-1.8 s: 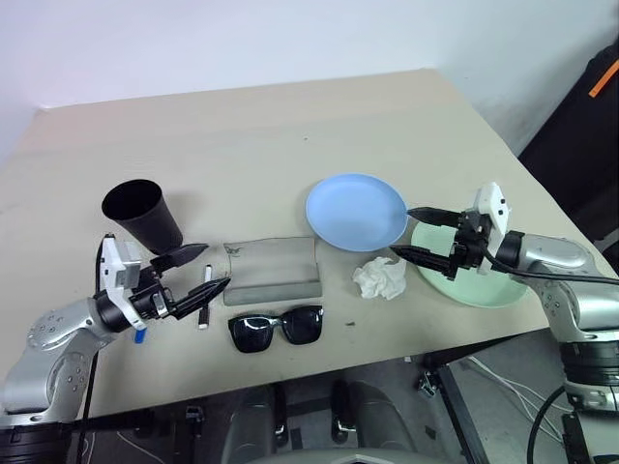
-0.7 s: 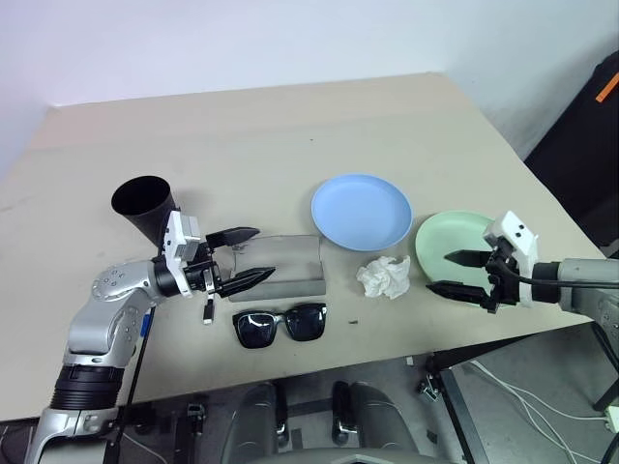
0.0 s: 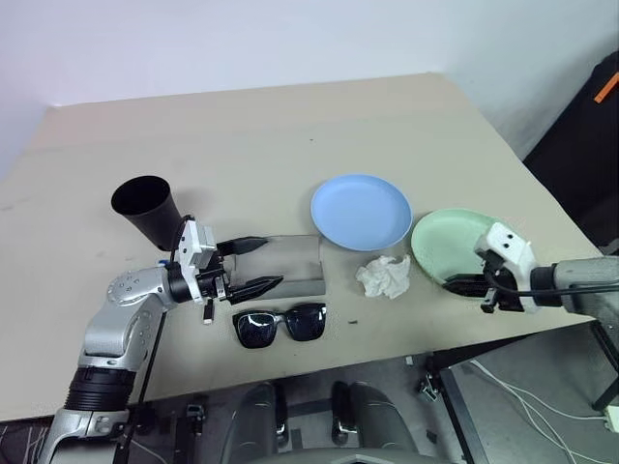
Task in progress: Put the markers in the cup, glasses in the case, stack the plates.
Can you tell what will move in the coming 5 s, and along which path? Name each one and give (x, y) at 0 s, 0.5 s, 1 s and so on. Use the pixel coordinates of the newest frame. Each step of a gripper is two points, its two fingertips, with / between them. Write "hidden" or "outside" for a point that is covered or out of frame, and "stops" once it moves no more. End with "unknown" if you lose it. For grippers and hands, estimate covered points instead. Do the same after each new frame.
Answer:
green plate: (468, 253) (433, 195) (387, 192) (364, 210) (363, 213) (363, 213) (363, 213) (363, 213) (363, 213) (358, 212) (355, 212)
crumpled white tissue: (383, 277) (383, 277) (383, 277) (383, 277) (383, 278) (383, 278) (383, 279) (377, 231) (366, 209) (356, 215) (353, 215)
left gripper: (269, 241)/(284, 277) (264, 241)/(280, 276) (253, 242)/(272, 277) (245, 243)/(267, 277) (244, 242)/(265, 275) (243, 239)/(264, 273) (241, 236)/(262, 270) (239, 237)/(260, 271) (225, 242)/(249, 275) (210, 244)/(236, 276) (204, 251)/(228, 285)
right gripper: (445, 279)/(442, 286) (421, 217)/(417, 224) (384, 215)/(381, 223) (359, 233)/(357, 246) (357, 235)/(357, 262) (365, 248)/(362, 278) (373, 262)/(367, 294) (373, 223)/(370, 238) (367, 188)/(357, 210) (337, 212)/(330, 245) (306, 248)/(306, 283)

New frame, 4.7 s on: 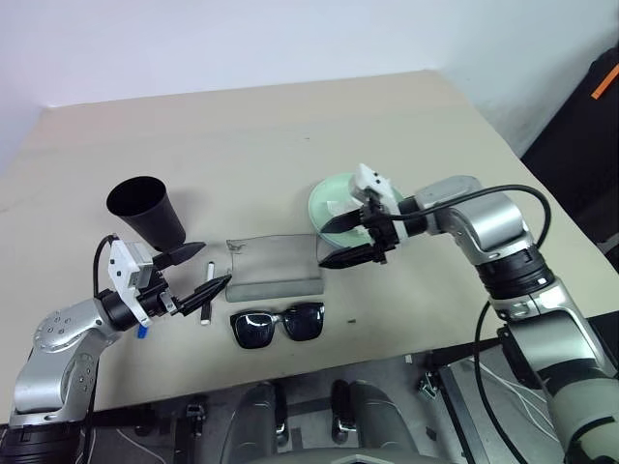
black sunglasses: (279, 326) (279, 326) (279, 326) (279, 324) (280, 322) (280, 319) (275, 261) (265, 262) (269, 279) stops
left gripper: (206, 244)/(232, 276) (203, 255)/(226, 291) (201, 267)/(220, 307) (194, 272)/(213, 314) (193, 275)/(212, 316) (191, 277)/(211, 318) (184, 277)/(205, 317) (181, 277)/(202, 317) (181, 273)/(202, 312) stops
right gripper: (320, 230)/(317, 265) (296, 259)/(298, 295) (273, 289)/(279, 326) (272, 300)/(279, 330) (278, 306)/(283, 326) (283, 312)/(287, 323) (279, 253)/(281, 262) (268, 258)/(271, 265) (270, 276)/(273, 282) (257, 238)/(266, 272) (257, 221)/(260, 230)

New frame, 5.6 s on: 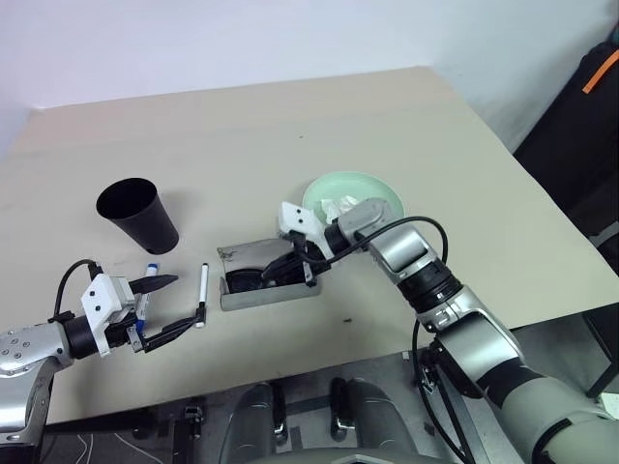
gray glasses case: (269, 274) (269, 274) (270, 276) (270, 287) stops
blue-capped marker: (144, 304) (144, 304) (144, 304) (144, 304) (142, 306) (138, 308) (117, 299) (90, 287) (64, 276) (19, 213) (26, 167)
left gripper: (179, 277)/(198, 317) (171, 273)/(193, 311) (168, 272)/(192, 310) (158, 268)/(185, 304) (138, 278)/(173, 300) (118, 291)/(161, 298) (105, 284)/(139, 289) (85, 275)/(107, 278) (66, 266)/(74, 267) outside outside
right gripper: (261, 275)/(263, 279) (248, 227)/(249, 232) (255, 237)/(256, 241) (259, 272)/(260, 276) (266, 256)/(267, 261) (279, 237)/(280, 242) (285, 226)/(286, 233) (290, 214)/(290, 225) (295, 203)/(294, 217) (300, 194)/(294, 225) (304, 185)/(295, 223)

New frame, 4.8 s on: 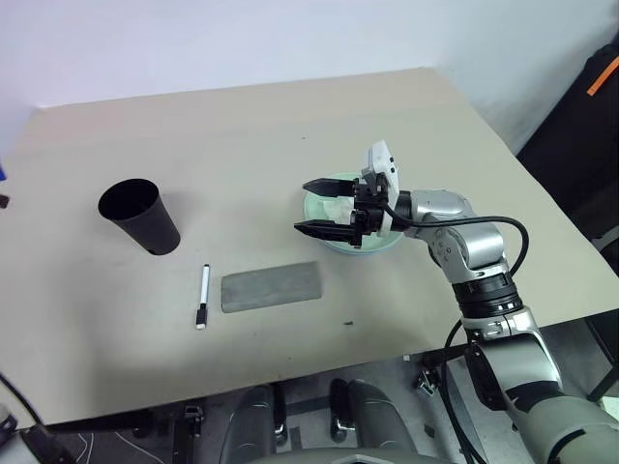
blue-capped marker: (0, 172) (66, 159) (103, 164) (119, 181) (136, 206) stops
black-capped marker: (204, 295) (204, 295) (204, 295) (204, 295) (204, 295) (204, 295) (204, 295) (204, 295) (204, 295) (190, 295) (167, 230)
left gripper: outside (88, 147)/(101, 150) (100, 157)/(112, 159) (103, 156)/(124, 163) (90, 139)/(134, 156) (104, 189)/(155, 208) (125, 254)/(172, 264) (172, 273)/(210, 277) (193, 287)/(212, 289) (186, 287)/(197, 289) (165, 223)/(175, 225)
right gripper: (302, 187)/(294, 225) (307, 182)/(295, 220) (311, 180)/(298, 216) (313, 179)/(300, 214) (316, 178)/(301, 213) (318, 172)/(308, 210) (317, 177)/(314, 219) (327, 172)/(319, 212) (335, 174)/(323, 212) stops

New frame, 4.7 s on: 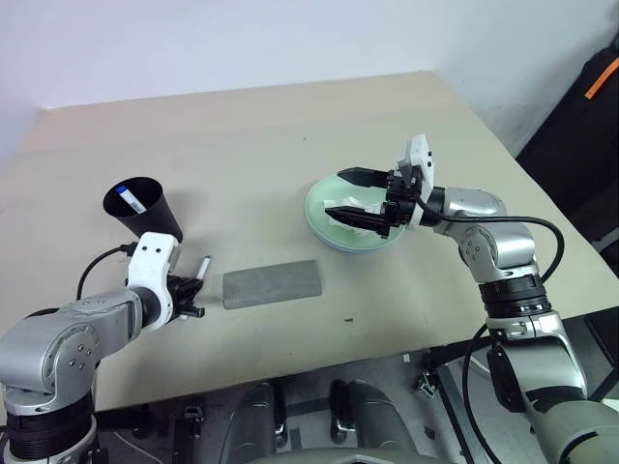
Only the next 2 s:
black-capped marker: (195, 288) (148, 192) (102, 96) (96, 126) hidden
left gripper: (194, 280)/(203, 282) (145, 185)/(156, 187) (96, 90)/(109, 92) (92, 126)/(109, 130) (99, 145)/(125, 154)
right gripper: (337, 173)/(324, 210) (338, 171)/(325, 208) (339, 169)/(326, 206) (346, 169)/(332, 207) (348, 168)/(334, 206)

